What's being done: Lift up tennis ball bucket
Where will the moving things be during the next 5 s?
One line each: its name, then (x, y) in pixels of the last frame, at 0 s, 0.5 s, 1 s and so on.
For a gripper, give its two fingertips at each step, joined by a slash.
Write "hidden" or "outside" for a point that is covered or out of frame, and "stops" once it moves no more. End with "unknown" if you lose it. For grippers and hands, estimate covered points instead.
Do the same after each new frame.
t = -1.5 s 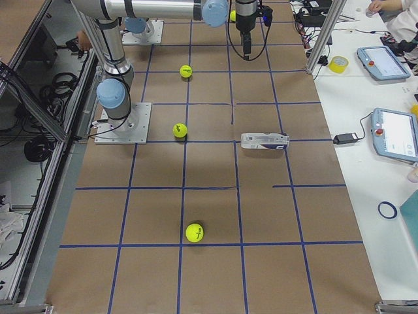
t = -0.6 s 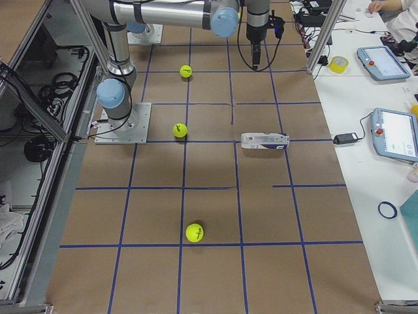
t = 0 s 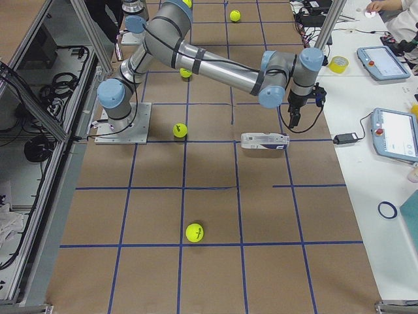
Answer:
clear tennis ball can with white label: (265, 141) (265, 141) (265, 141) (265, 141) (264, 133) (263, 124) (256, 84) (250, 65) (246, 57) (241, 57) (237, 56)
robot's right gripper: (290, 112)/(291, 127) (290, 127)/(291, 142) (286, 133)/(287, 148) (283, 134)/(285, 149) (283, 134)/(285, 147) (281, 108)/(286, 120) (263, 70)/(275, 77) (249, 46)/(262, 48) (238, 45)/(250, 44) (232, 44)/(244, 42) (230, 46)/(242, 44)

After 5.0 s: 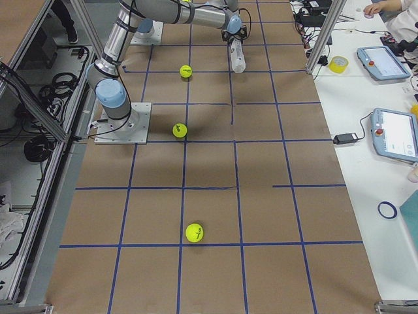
clear tennis ball can with white label: (237, 56) (237, 57) (237, 58) (236, 59) (236, 59) (236, 59) (236, 59) (236, 59) (237, 58) (242, 54) (252, 42)
robot's left gripper: outside outside outside outside (244, 14)/(247, 13) (241, 32)/(244, 31) (238, 41)/(240, 40) (237, 46)/(239, 45) (234, 51)/(237, 49) (243, 45)/(245, 44) (262, 25)/(263, 24)
robot's right gripper: (230, 46)/(242, 43) (236, 39)/(250, 36) (251, 38)/(268, 39) (253, 39)/(269, 45) (248, 38)/(259, 50) (243, 40)/(248, 54) (240, 35)/(242, 48) stops

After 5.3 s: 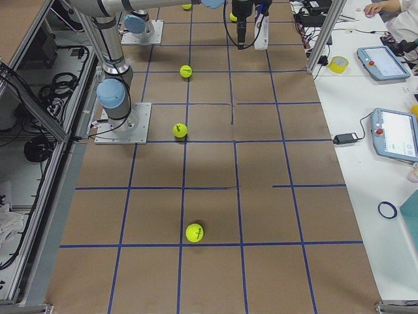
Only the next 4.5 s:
clear tennis ball can with white label: (262, 31) (257, 34) (253, 36) (252, 38) stops
robot's left gripper: (268, 15)/(268, 15) (262, 21)/(262, 22) (256, 30)/(256, 31) (256, 33)/(256, 33) (256, 35)/(256, 35) (255, 30)/(254, 37) (251, 12)/(250, 20) outside outside outside

